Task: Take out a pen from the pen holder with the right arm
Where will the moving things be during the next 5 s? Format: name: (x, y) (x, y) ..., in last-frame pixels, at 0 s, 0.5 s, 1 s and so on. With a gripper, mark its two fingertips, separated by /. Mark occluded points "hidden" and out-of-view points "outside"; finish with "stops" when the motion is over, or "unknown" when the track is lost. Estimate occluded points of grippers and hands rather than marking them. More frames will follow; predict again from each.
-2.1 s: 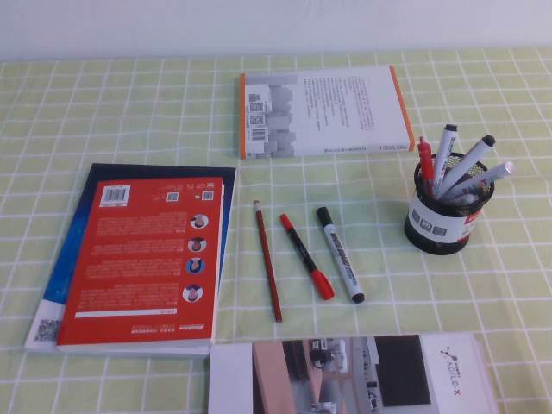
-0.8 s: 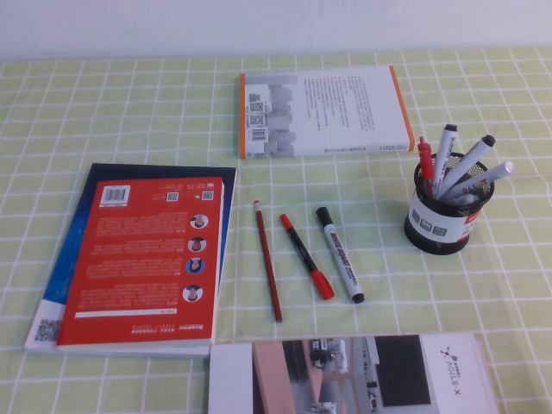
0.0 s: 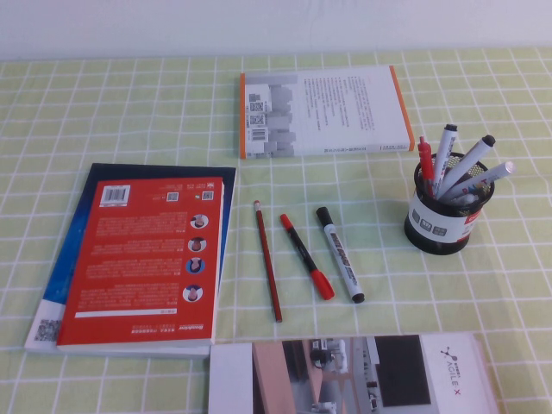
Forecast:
grey pen: (452, 207) (452, 207) (452, 207) (452, 207) (452, 207) (452, 207) (452, 207) (452, 207) (452, 207) (459, 186) (467, 164)
black robot gripper: outside outside outside (540, 153)/(550, 138) (524, 191)/(550, 172) (477, 216)/(526, 195) (445, 234)/(489, 213) (445, 206)/(488, 188) (435, 196)/(477, 178) (452, 171)/(487, 158) (469, 146)/(497, 137)

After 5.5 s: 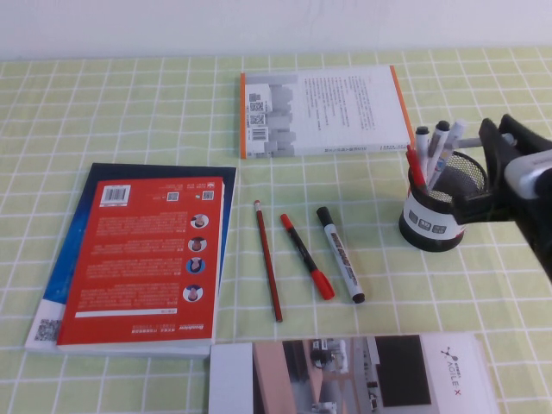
grey pen: (474, 143) (441, 178) (408, 213) (374, 248) (366, 252) (361, 247) stops
black robot gripper: (486, 122)/(506, 117) (444, 150)/(462, 145) (401, 179)/(418, 173) (358, 207)/(373, 201) (345, 209)/(360, 203) (336, 207)/(351, 201) (332, 189)/(355, 182) (366, 170)/(390, 164) (454, 217)/(478, 236) (516, 286)/(542, 338) outside

